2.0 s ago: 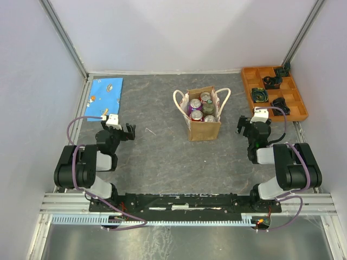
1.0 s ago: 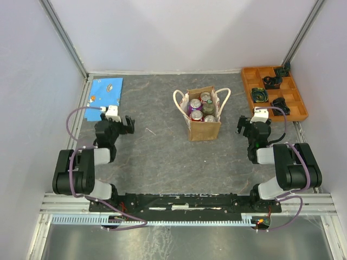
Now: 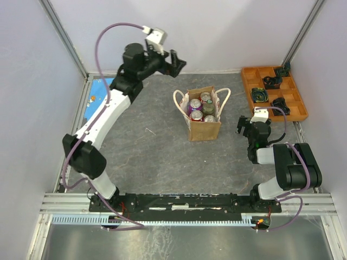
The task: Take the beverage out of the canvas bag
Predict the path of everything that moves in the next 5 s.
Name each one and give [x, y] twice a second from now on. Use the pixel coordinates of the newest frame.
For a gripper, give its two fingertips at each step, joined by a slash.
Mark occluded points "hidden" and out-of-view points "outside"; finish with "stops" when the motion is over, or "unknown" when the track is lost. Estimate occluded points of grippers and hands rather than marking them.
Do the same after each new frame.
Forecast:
red cola can: [196, 120] [196, 120] [196, 120] hidden hidden hidden [196, 120] [197, 117] [197, 112] [197, 106] [193, 93]
robot's left gripper: [171, 55]/[186, 63] [198, 77]/[202, 81] [205, 106]/[209, 111] [194, 111]/[203, 120] [192, 111]/[202, 123] [191, 111]/[202, 122] [193, 112]/[202, 120] [193, 112]/[201, 121] [198, 96]/[206, 106] [197, 92]/[206, 101] [192, 77]/[202, 88]

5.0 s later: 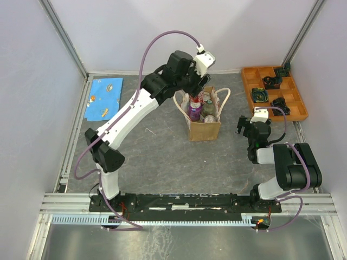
red cola can: [196, 94] [166, 79] [154, 86] [147, 108] [143, 107] [140, 107] stops
robot's left gripper: [192, 78]/[202, 88] [165, 64]/[176, 72] [142, 67]/[154, 72] [139, 97]/[150, 100] [135, 96]/[147, 99] [134, 97]/[145, 100] [133, 99]/[144, 102] [131, 94]/[148, 98] [175, 63]/[187, 72] [197, 96]/[199, 100] [202, 115]/[207, 123]

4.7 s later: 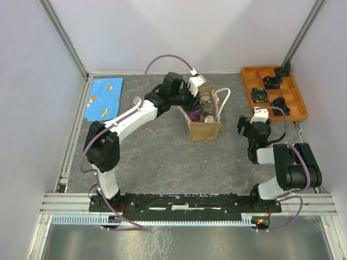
robot's left gripper: [199, 104]/[202, 108] [201, 115]/[208, 126] [202, 112]/[210, 125] [207, 113]/[214, 126] [207, 114]/[215, 127] [211, 113]/[219, 126] [207, 112]/[217, 120] [203, 109]/[215, 114] [206, 114]/[220, 120] stops

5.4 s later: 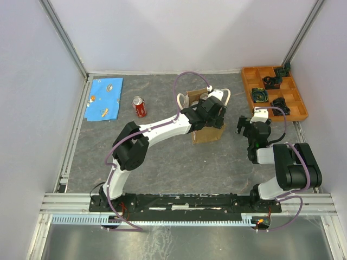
purple soda can: hidden hidden hidden [207, 123] [206, 116] [195, 95] [153, 77] [157, 98] [158, 107] stops
robot's left gripper: [206, 118]/[220, 123] [208, 120]/[220, 124] [208, 120]/[220, 124] [207, 120]/[217, 127] [209, 111]/[219, 119] [195, 81]/[207, 88] [148, 63]/[161, 66] [154, 90]/[165, 92] [154, 99]/[165, 100] [151, 98]/[165, 99] [149, 86]/[165, 88]

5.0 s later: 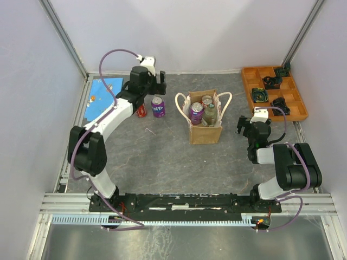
purple soda can: [196, 113] [196, 113] [196, 113] [196, 113] [196, 113] [197, 113] [197, 113] [200, 91] [182, 83] [146, 110] [138, 125]
robot's left gripper: [149, 84]/[166, 86] [191, 75]/[201, 84] [198, 97]/[206, 103] [193, 101]/[203, 108] [190, 104]/[201, 113] [192, 107]/[200, 114] [192, 106]/[201, 114] [194, 84]/[204, 92] [170, 60]/[184, 69] [133, 96]/[148, 101] [131, 119]/[143, 120]

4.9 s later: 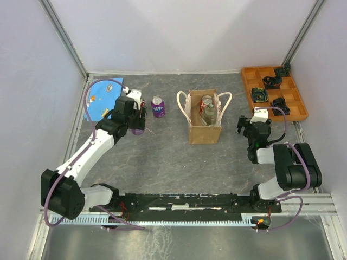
robot's left gripper: [130, 119]/[144, 121] [130, 119]/[143, 120] [130, 119]/[143, 119] [128, 116]/[145, 116] [136, 80]/[153, 84] [198, 89]/[208, 99] [205, 95]/[214, 105] [208, 98]/[216, 108] [211, 107]/[215, 112] [213, 104]/[217, 110] [215, 105]/[218, 108]

